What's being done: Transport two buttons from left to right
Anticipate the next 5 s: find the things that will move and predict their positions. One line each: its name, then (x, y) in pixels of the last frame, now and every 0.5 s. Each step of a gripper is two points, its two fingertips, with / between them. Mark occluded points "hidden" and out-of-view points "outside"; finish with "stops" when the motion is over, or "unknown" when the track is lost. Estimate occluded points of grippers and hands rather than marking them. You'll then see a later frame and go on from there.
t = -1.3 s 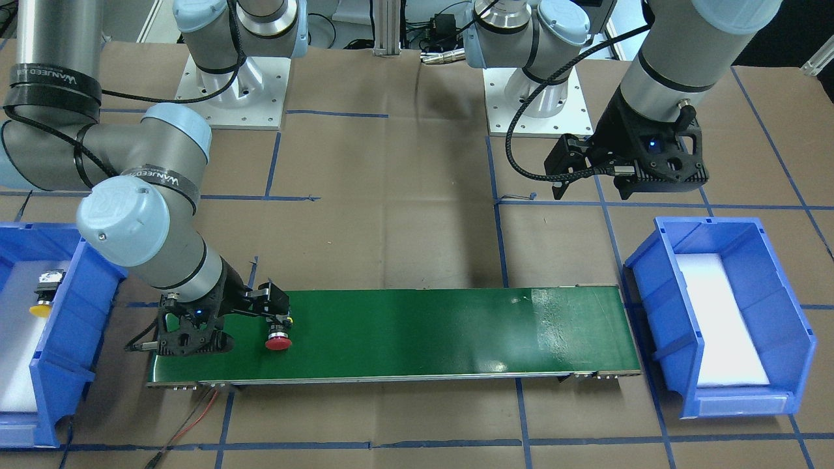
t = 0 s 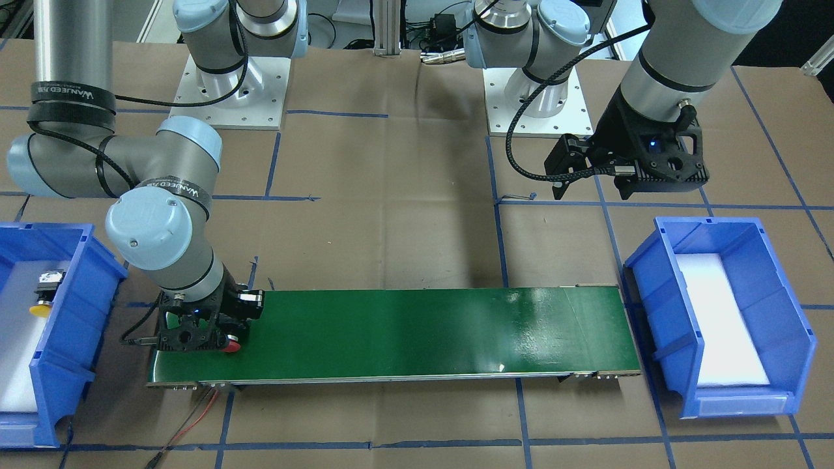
red push button: (232, 339) (153, 330) (98, 324) hidden hidden hidden hidden (13, 365) stops
robot's right gripper: (244, 318)/(219, 319) (184, 316)/(157, 314) (43, 303)/(12, 302) outside (4, 349)/outside (25, 352)/outside (33, 352)/outside (17, 341)/outside outside (41, 236)/outside (192, 200)/(121, 201)

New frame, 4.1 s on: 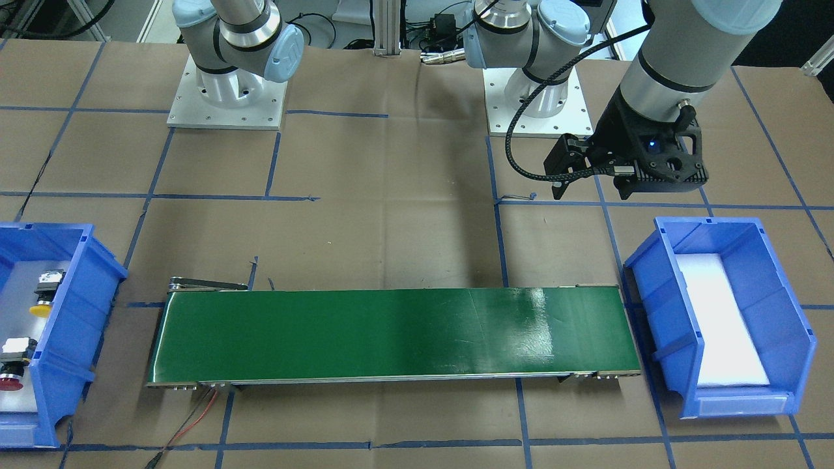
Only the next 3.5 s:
robot's right gripper: outside (68, 226)/outside (210, 196)/(140, 197) (230, 173)/(163, 172) (228, 169)/(161, 168) (228, 168)/(161, 167) (227, 169)/(159, 168) (224, 173)/(156, 172)

